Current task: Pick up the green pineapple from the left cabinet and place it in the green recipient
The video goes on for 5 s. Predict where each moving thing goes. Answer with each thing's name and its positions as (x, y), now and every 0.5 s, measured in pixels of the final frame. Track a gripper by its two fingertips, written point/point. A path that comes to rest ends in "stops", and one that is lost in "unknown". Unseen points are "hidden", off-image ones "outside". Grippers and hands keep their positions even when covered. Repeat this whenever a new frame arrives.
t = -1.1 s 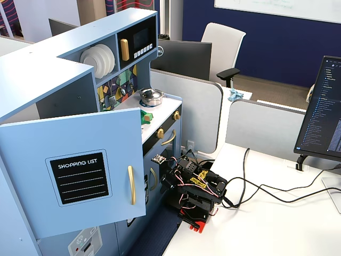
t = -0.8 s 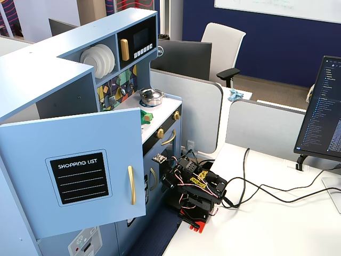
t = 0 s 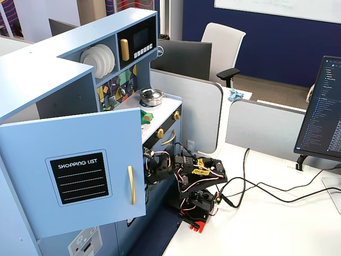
black robot gripper: (131, 187)/(133, 185) (120, 175)/(125, 167) (110, 179)/(116, 167) (102, 181)/(108, 169) (94, 182)/(100, 170) (89, 180)/(94, 171) (87, 179)/(90, 173) (93, 175)/(95, 170) (122, 156)/(125, 151) (118, 126)/(122, 121) (110, 115)/(115, 110)

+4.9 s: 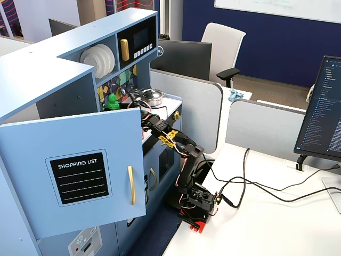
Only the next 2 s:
black robot gripper: (107, 110)/(112, 106) (122, 131)/(126, 126) (137, 151)/(140, 146) (150, 174)/(153, 171) (160, 193)/(163, 194)

